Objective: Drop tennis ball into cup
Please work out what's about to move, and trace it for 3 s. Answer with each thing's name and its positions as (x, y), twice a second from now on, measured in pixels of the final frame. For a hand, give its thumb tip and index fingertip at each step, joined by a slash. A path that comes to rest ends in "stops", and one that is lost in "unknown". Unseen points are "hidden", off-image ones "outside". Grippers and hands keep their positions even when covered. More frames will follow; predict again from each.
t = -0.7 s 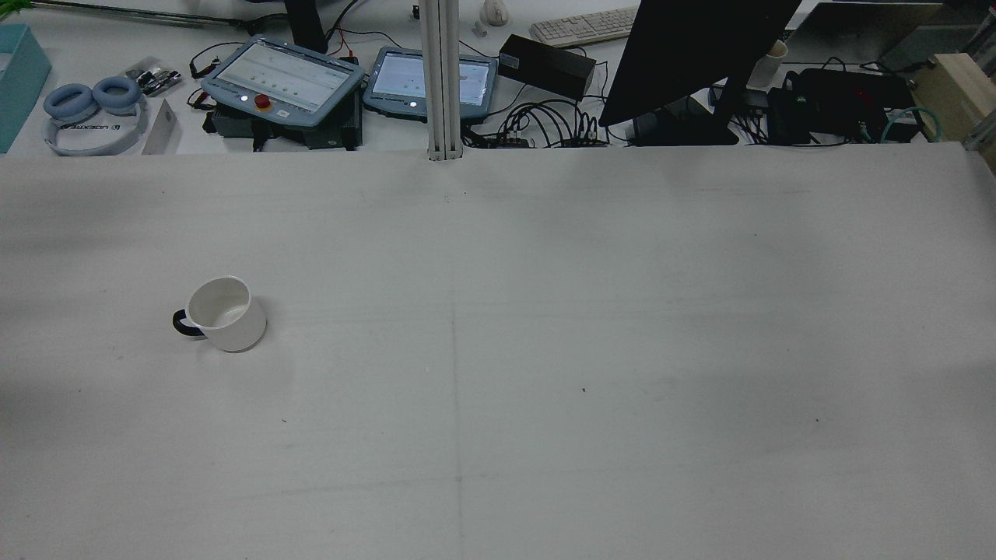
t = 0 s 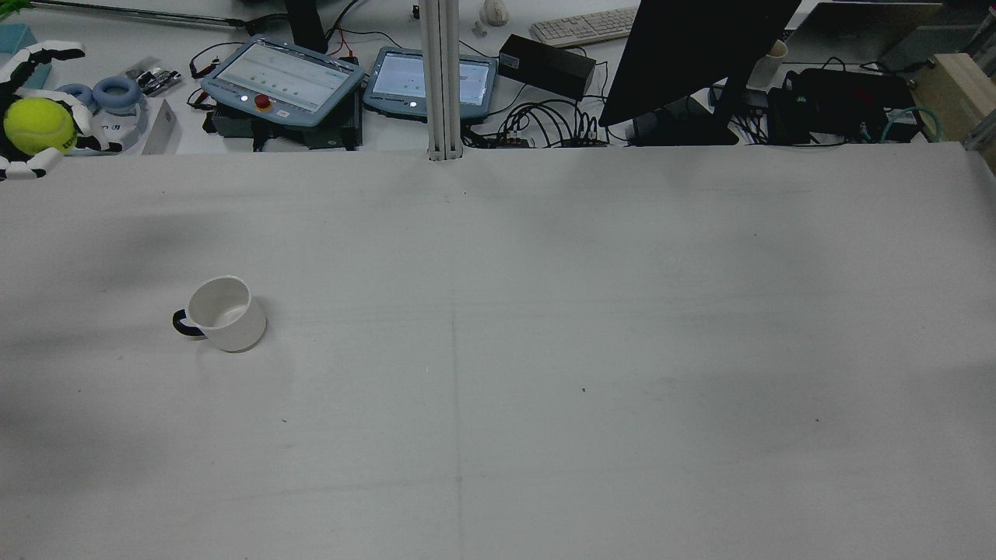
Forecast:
yellow tennis ball: (40, 128) (167, 217) (180, 229) (195, 249) (221, 288) (224, 316) (226, 314)
five-fingered robot hand: (58, 152)/(92, 132) (178, 244)/(217, 234) (190, 256)/(226, 248) (221, 275)/(232, 260) (208, 256)/(239, 241) (159, 204)/(198, 199) outside

